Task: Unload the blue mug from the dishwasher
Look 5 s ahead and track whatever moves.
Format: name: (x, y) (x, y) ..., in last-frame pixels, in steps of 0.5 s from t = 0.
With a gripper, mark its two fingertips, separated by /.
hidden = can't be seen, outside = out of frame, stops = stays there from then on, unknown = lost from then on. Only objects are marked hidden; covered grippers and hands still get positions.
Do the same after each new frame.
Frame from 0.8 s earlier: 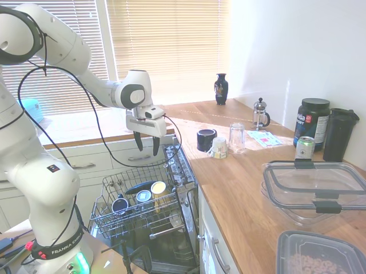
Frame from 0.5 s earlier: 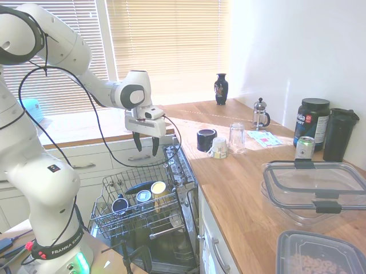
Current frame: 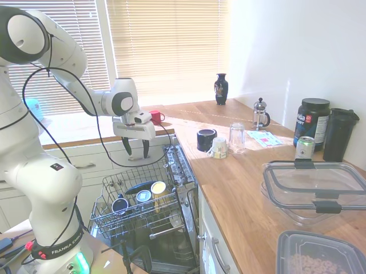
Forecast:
gripper: (146, 156)/(131, 154) (134, 163)/(118, 163) (130, 174)/(114, 175) (125, 181)/(109, 183) (121, 187)/(105, 189) (119, 192)/(103, 195) (121, 195)/(105, 197) (125, 195)/(110, 197) (124, 199)/(109, 201) (126, 199)/(112, 201) (125, 200)/(118, 201)

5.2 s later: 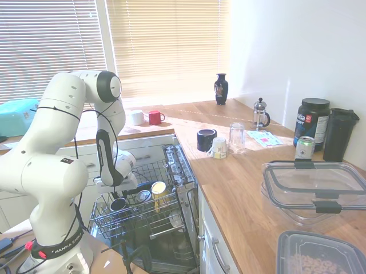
dark blue mug: (121, 208) (120, 208) (116, 200) (116, 179) (130, 152) (149, 132) (166, 124) (175, 128) (183, 131) (189, 132) (193, 133)
gripper: (125, 200)/(120, 201) (123, 200)/(122, 200) (120, 192)/(118, 192) (120, 171)/(119, 172) (134, 145)/(133, 145) (153, 126)/(152, 126) (171, 118)/(169, 118) (183, 120)/(182, 120) (189, 125)/(188, 125) (195, 126)/(194, 126) (199, 127)/(198, 127)

